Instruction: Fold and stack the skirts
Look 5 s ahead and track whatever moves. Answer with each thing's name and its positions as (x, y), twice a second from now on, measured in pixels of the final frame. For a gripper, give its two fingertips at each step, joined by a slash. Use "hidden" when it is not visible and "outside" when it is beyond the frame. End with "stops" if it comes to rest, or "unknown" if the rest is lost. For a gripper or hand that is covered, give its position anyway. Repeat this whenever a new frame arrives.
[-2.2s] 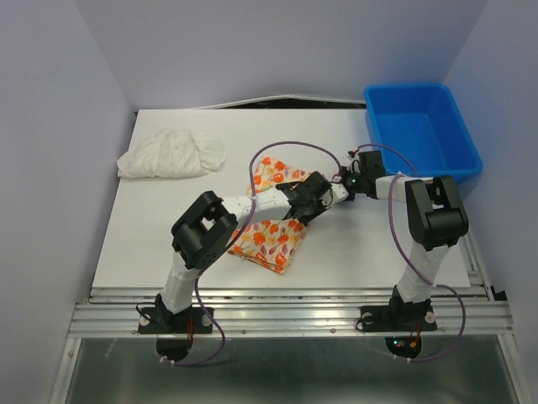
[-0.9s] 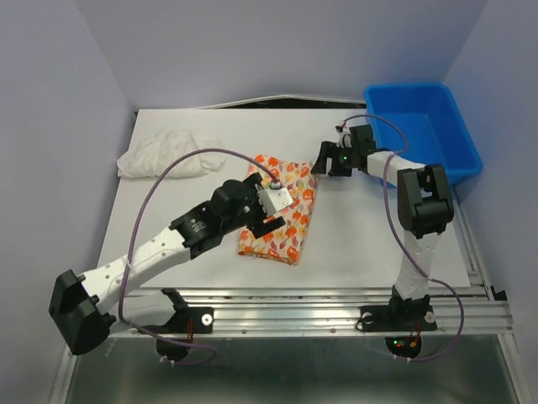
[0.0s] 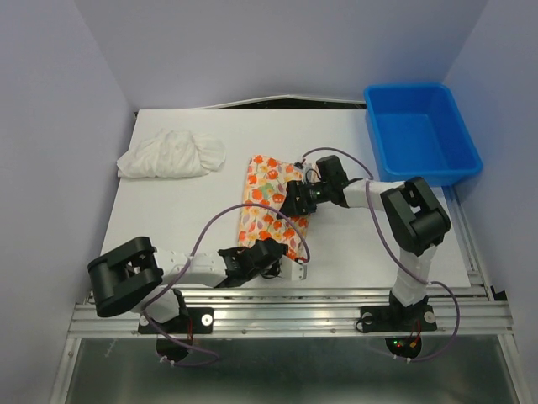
orange floral skirt: (275, 210) (272, 212) (270, 218) (270, 221) (269, 229) (268, 238) (268, 239) (264, 237) (264, 235) (262, 232) (260, 229)
robot's left gripper: (271, 244)/(270, 257) (268, 258)/(268, 258) (270, 267)/(270, 269) (276, 261)/(274, 275) (281, 267)/(281, 267) (272, 285)/(272, 285) (280, 274)/(280, 274) (277, 238)/(277, 238) (272, 239)/(272, 239) (270, 243)/(270, 243) (270, 220)/(270, 220)
robot's right gripper: (277, 217)/(289, 215) (276, 217)/(287, 215) (275, 227)/(286, 223) (276, 225)/(286, 222) (277, 226)/(286, 222) (271, 213)/(282, 206) (257, 210)/(267, 207) (253, 232)/(261, 226) (246, 210)/(256, 201) (258, 198)/(270, 189) (262, 211)/(267, 206)

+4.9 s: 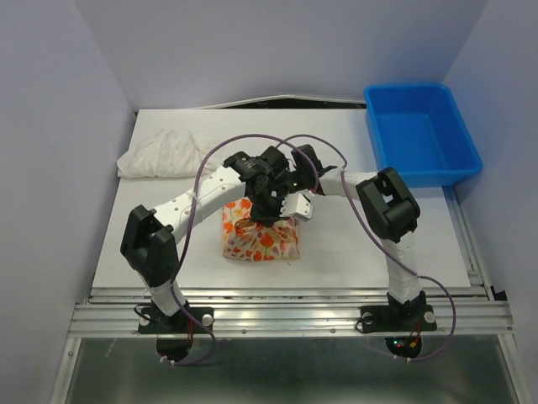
orange floral skirt: (261, 229) (259, 230) (258, 234) (257, 237) (257, 237) (258, 236) (282, 221) (287, 218) stops
robot's left gripper: (271, 226)/(271, 226) (271, 213)/(271, 213) (270, 201)/(268, 209) (255, 176)/(257, 188) (244, 208)/(249, 212) (239, 214)/(243, 215) (228, 185)/(243, 190) (204, 207)/(224, 200) (206, 221)/(223, 208) (205, 222)/(222, 208) (209, 236)/(225, 221)
robot's right gripper: (261, 208)/(267, 203) (262, 215)/(267, 211) (263, 217)/(267, 212) (263, 202)/(271, 196) (272, 175)/(281, 170) (271, 236)/(280, 233) (285, 205)/(298, 200) (242, 205)/(258, 193) (251, 222)/(264, 211) (243, 222)/(253, 211) (245, 216)/(248, 213)

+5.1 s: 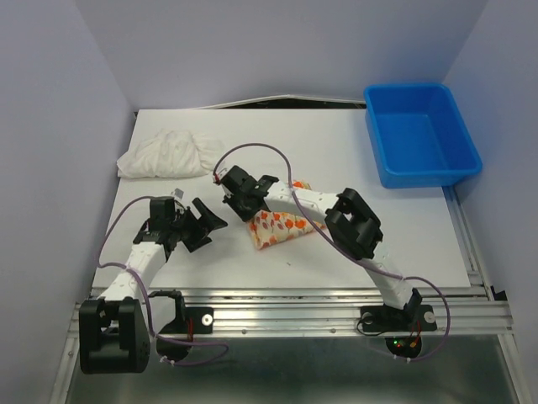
orange floral skirt: (285, 215) (279, 212) (277, 207) (276, 205) (272, 191) (247, 153) (208, 140) (198, 140) (182, 135) (177, 145) (175, 145)
robot's left gripper: (211, 238)/(226, 224) (227, 232)/(241, 219) (241, 214)/(257, 204) (250, 207)/(260, 200) (254, 195)/(254, 195) (236, 140)/(236, 140) (200, 125)/(200, 125) (190, 126)/(190, 126) (166, 125)/(166, 125) (157, 148)/(158, 148) (136, 143)/(159, 144)
robot's right gripper: (245, 213)/(246, 213) (241, 198)/(241, 198) (242, 191)/(242, 191) (241, 188)/(241, 188) (237, 178)/(254, 171) (279, 141)/(304, 134) (281, 149)/(306, 141) (281, 150)/(306, 142) (282, 152)/(306, 143) (282, 157)/(307, 148) (289, 162)/(313, 152)

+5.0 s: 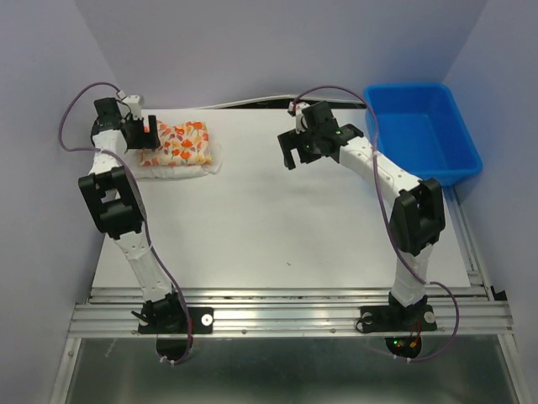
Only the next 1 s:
robot's left gripper: (136, 143)/(159, 143) (114, 85)/(146, 93) (221, 163)/(244, 176)
robot's right gripper: (289, 162)/(313, 152) (345, 145)/(372, 141) (337, 193)/(359, 188)

